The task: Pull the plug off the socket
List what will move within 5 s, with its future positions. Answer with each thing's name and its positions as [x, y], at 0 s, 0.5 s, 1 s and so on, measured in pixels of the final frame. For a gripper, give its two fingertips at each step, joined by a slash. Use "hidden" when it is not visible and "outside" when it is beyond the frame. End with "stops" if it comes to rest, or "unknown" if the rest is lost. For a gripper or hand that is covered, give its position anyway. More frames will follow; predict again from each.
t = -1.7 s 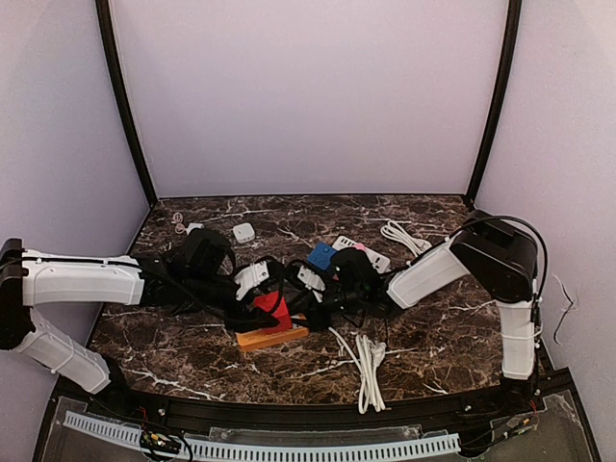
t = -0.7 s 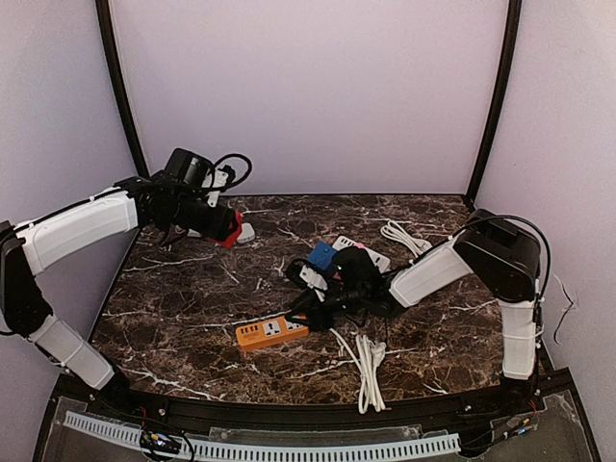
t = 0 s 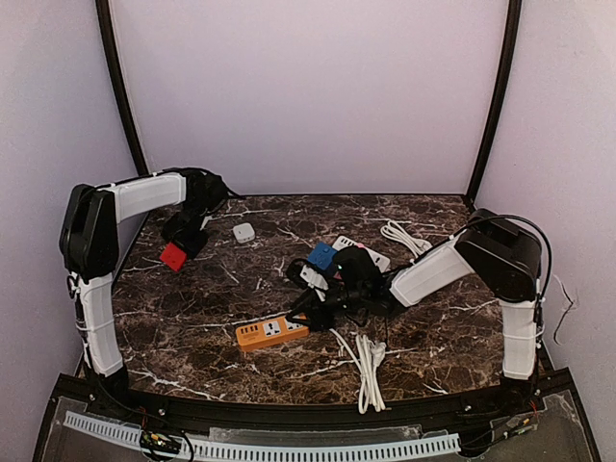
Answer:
orange power strip: [272, 332] [272, 332] [272, 332] [272, 331] [272, 331] [273, 331] [273, 331] [279, 318] [302, 281] [324, 219] [332, 161]
robot's left gripper: [171, 244]/[188, 257] [167, 253]/[182, 267] [168, 251]/[185, 269] [176, 244]/[200, 268] [218, 248]/[238, 280] [253, 288]/[264, 326] [264, 313]/[270, 347] [267, 317]/[271, 334] [292, 272]/[297, 291] [320, 202]/[328, 222] [318, 160]/[330, 171]
robot's right gripper: [289, 319]/[294, 309] [290, 319]/[294, 309] [290, 319]/[294, 310] [290, 320]/[295, 309] [301, 309]/[310, 292] [331, 270]/[342, 252] [353, 260]/[366, 245] [355, 260]/[368, 246] [365, 253]/[381, 240] [394, 229]/[419, 219] [397, 228]/[425, 219]

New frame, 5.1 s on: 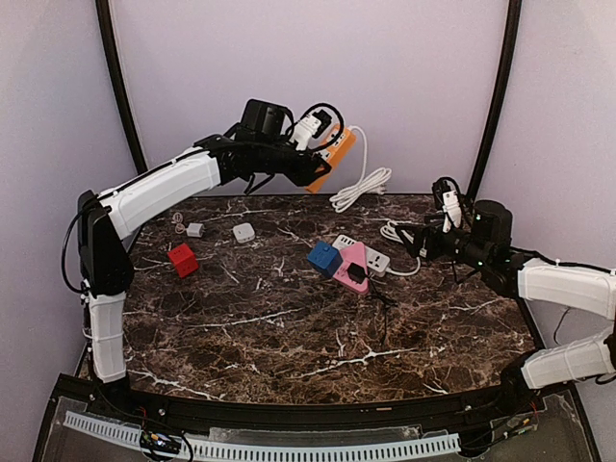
orange power strip: [329, 158] [322, 185] [307, 210] [289, 224] [282, 229] stops
robot's left gripper: [314, 158]/[327, 168] [305, 188]/[318, 192] [304, 215]/[317, 217] [275, 228]/[289, 229] [274, 232]/[289, 233] [273, 233]/[297, 236] [271, 231]/[300, 235] [274, 215]/[303, 219] [273, 215]/[302, 219] [272, 217]/[301, 221] [268, 220]/[297, 222]
robot's right gripper: [397, 228]/[425, 219] [397, 228]/[424, 219] [395, 231]/[422, 222] [391, 237]/[417, 228] [385, 238]/[409, 229] [381, 238]/[407, 230] [381, 254]/[404, 243] [378, 262]/[398, 250] [375, 266]/[393, 254] [370, 271]/[386, 259] [370, 276]/[382, 265]

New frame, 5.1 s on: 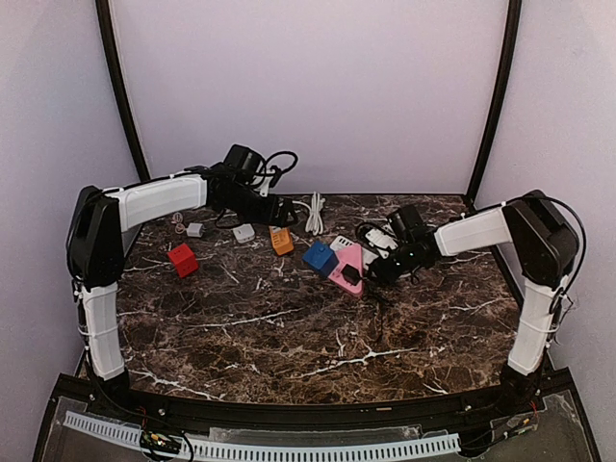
blue cube plug adapter: [321, 258] [296, 289] [282, 304] [277, 310] [279, 310] [279, 309] [281, 305] [282, 301] [282, 296] [283, 293] [283, 290]
pink triangular socket: [346, 268] [325, 294] [312, 307] [307, 313] [308, 315] [308, 314] [309, 311] [309, 308] stops
white power strip: [358, 255] [333, 276] [322, 288] [317, 294] [318, 295] [319, 295] [320, 293] stops
black plug with thin cord: [351, 274] [331, 303] [320, 317] [315, 323] [315, 323] [315, 323] [315, 320] [315, 317] [315, 314] [315, 310] [314, 309]
robot's left gripper: [267, 219]/[297, 222] [249, 227]/[280, 229] [223, 239]/[257, 246] [223, 239]/[256, 248] [239, 279]/[270, 296] [249, 302]/[279, 322] [257, 296]/[285, 315] [264, 298]/[289, 318] [270, 295]/[288, 309] [272, 290]/[290, 303] [272, 289]/[290, 301]
robot's right gripper: [369, 277]/[382, 266] [351, 299]/[363, 285] [333, 318]/[346, 303] [330, 307]/[352, 285] [311, 286]/[331, 267] [305, 300]/[321, 282] [311, 294]/[325, 282] [309, 294]/[324, 282] [306, 293]/[319, 282] stops

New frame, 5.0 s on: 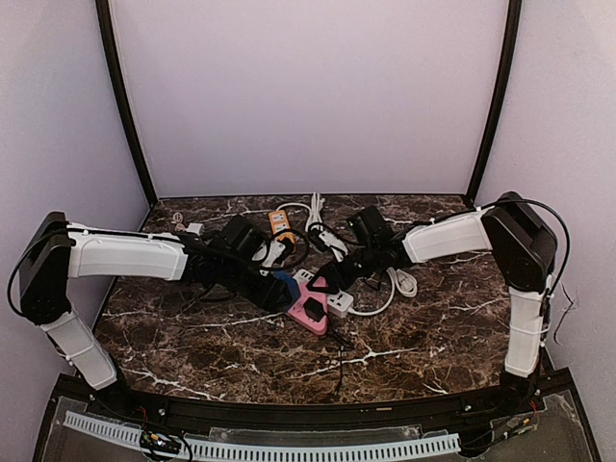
robot's left gripper: [273, 289]/[290, 300] [274, 286]/[291, 299] [274, 283]/[292, 294] [274, 282]/[292, 292] [274, 281]/[292, 293] [275, 280]/[292, 293] [276, 279]/[293, 292] [276, 279]/[294, 289] [281, 280]/[298, 292] stops
robot's right gripper: [310, 290]/[319, 282] [310, 289]/[318, 282] [310, 287]/[317, 280] [310, 286]/[317, 279] [310, 286]/[317, 279] [309, 285]/[316, 279] [308, 285]/[314, 278] [307, 284]/[313, 277] [317, 292]/[328, 282] [337, 292]/[355, 282] [333, 298]/[347, 293]

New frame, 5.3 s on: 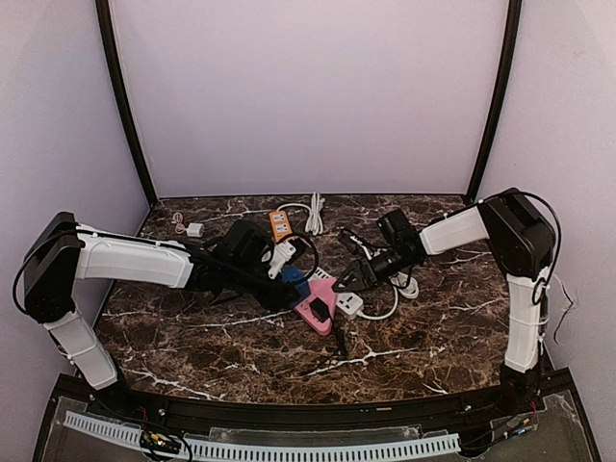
blue cube plug adapter: [293, 285] [293, 286] [293, 287] [296, 287] [296, 286] [291, 275] [289, 271] [288, 271] [289, 268] stops
pink triangular socket: [317, 302] [318, 302] [318, 302] [322, 301] [323, 301] [319, 292] [317, 290] stops
white power strip: [336, 293] [338, 292] [339, 292] [343, 289] [341, 288] [338, 279] stops
robot's left gripper: [284, 282]/[299, 298] [284, 284]/[298, 301] [285, 283]/[298, 300] [290, 280]/[303, 299] [291, 280]/[303, 299] [284, 261]/[296, 284] [284, 263]/[294, 287] [283, 261]/[295, 285] [284, 257]/[296, 281] [287, 256]/[297, 282] [290, 255]/[299, 281]
robot's right gripper: [334, 290]/[342, 291] [334, 288]/[340, 292] [333, 288]/[338, 292] [326, 289]/[332, 293] [327, 290]/[332, 294] [324, 277]/[327, 281] stops

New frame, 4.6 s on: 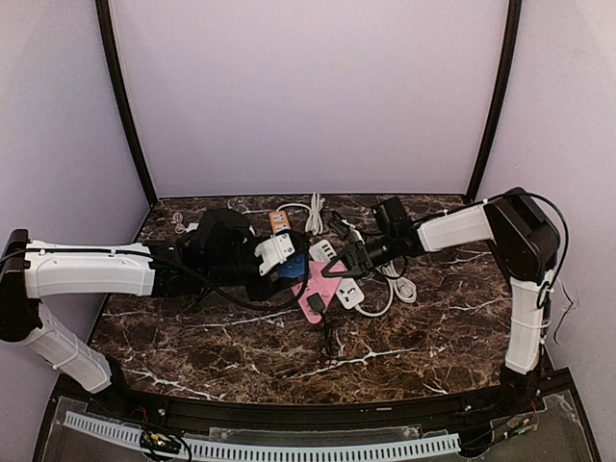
blue cube plug adapter: [292, 267] [293, 269] [300, 269] [288, 246] [254, 231] [209, 251] [187, 277] [185, 282] [191, 282] stops
pink triangular socket: [317, 288] [317, 287] [321, 290] [323, 290] [324, 290] [325, 289] [326, 288] [326, 288] [326, 287] [327, 287] [330, 284]
white power strip: [337, 274] [338, 276] [342, 279] [347, 282] [349, 282] [351, 281] [352, 280] stops
robot's left gripper: [288, 256]/[298, 281] [290, 254]/[299, 281] [294, 257]/[302, 283] [311, 237]/[321, 264] [267, 186]/[287, 200] [191, 244]/[212, 256] [180, 270]/[196, 285] [180, 275]/[194, 292] [179, 270]/[202, 297] [174, 207]/[208, 225] [210, 228]/[242, 235]
robot's right gripper: [324, 275]/[326, 278] [326, 275]/[327, 278] [327, 278]/[329, 282] [330, 285]/[336, 290] [334, 281]/[341, 286] [337, 278]/[344, 284] [338, 278]/[344, 283] [338, 278]/[344, 283] [338, 278]/[344, 282] [339, 277]/[346, 282] [342, 277]/[349, 282]

